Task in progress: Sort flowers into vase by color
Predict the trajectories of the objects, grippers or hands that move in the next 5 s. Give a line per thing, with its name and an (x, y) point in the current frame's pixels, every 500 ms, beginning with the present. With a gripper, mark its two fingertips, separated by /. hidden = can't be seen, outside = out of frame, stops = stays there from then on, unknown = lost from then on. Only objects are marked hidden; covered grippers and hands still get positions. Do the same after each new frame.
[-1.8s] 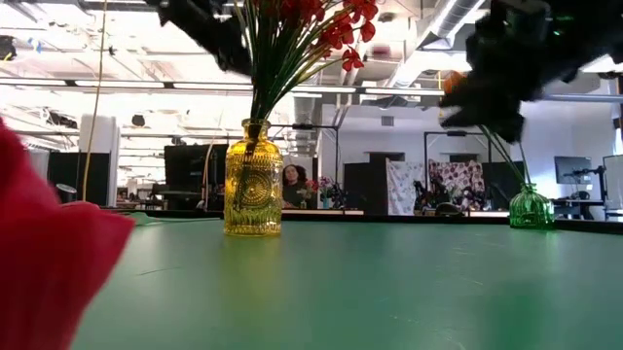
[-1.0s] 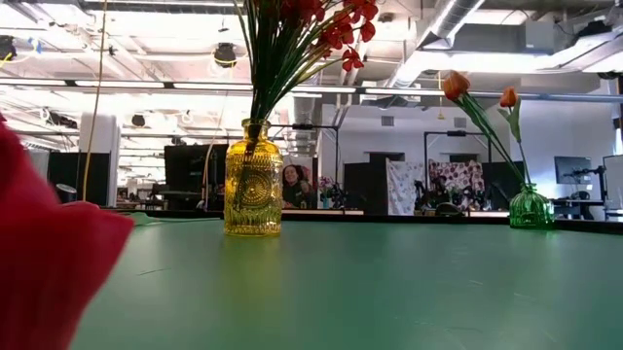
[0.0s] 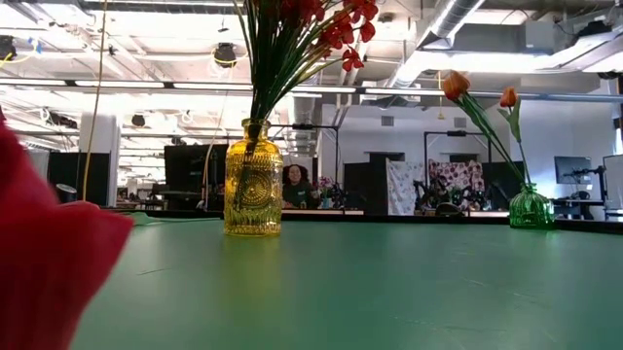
robot's left gripper: outside outside outside outside outside outside outside outside outside outside (259, 12)/(264, 2)

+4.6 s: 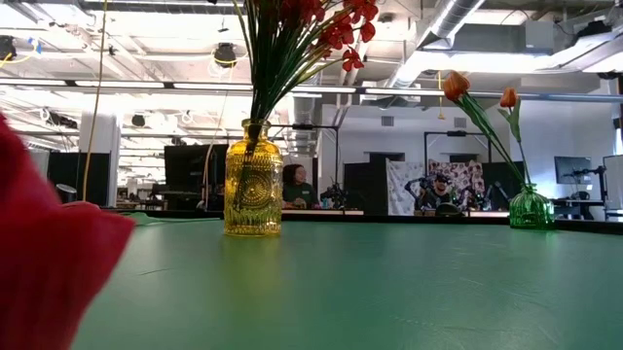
red rose with thin green stem: (128, 216) (128, 216) (128, 216) (128, 216) (128, 216) (128, 216) (132, 201) (209, 103) hidden hidden hidden
robot's left gripper: outside (252, 23)/(258, 15) (208, 98)/(217, 94) (178, 171)/(190, 170) (155, 212)/(170, 211) (159, 222)/(168, 224) (173, 213)/(173, 213) (245, 92)/(245, 92) outside outside outside

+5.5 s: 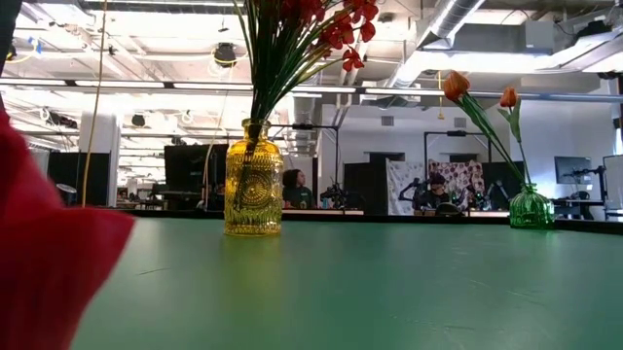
robot's left gripper: outside outside outside outside outside outside (227, 45)/(233, 31) (226, 62)/(234, 49) (227, 82)/(235, 73) (231, 86)/(239, 77) (223, 102)/(232, 92)

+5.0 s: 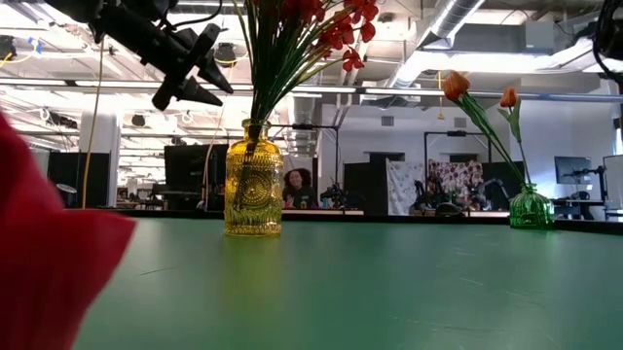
robot's left gripper: (223, 102)/(232, 92) (223, 103)/(232, 94) (226, 101)/(234, 92) (227, 100)/(235, 90) (227, 101)/(235, 90) (221, 107)/(230, 98) (204, 126)/(216, 116) (192, 118)/(199, 106) (116, 78)/(115, 58) (118, 88)/(111, 67) (124, 120)/(117, 103)

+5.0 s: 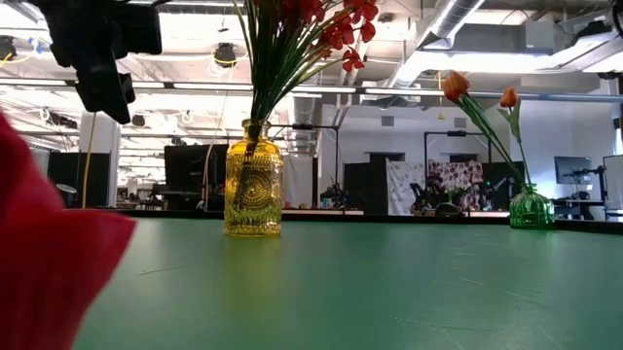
red rose with leafy stem: (47, 249) (47, 249) (47, 249) (47, 249) (47, 249) (85, 238) (142, 222) (248, 17) hidden hidden hidden
robot's left gripper: (124, 120)/(118, 104) (124, 126)/(129, 110) (92, 129)/(91, 110) outside outside outside outside outside outside outside outside
robot's right gripper: outside outside outside outside/(537, 12) (508, 10)/(516, 30) (520, 11)/(527, 32) (531, 7)/(536, 29) (524, 7)/(528, 28) outside outside outside

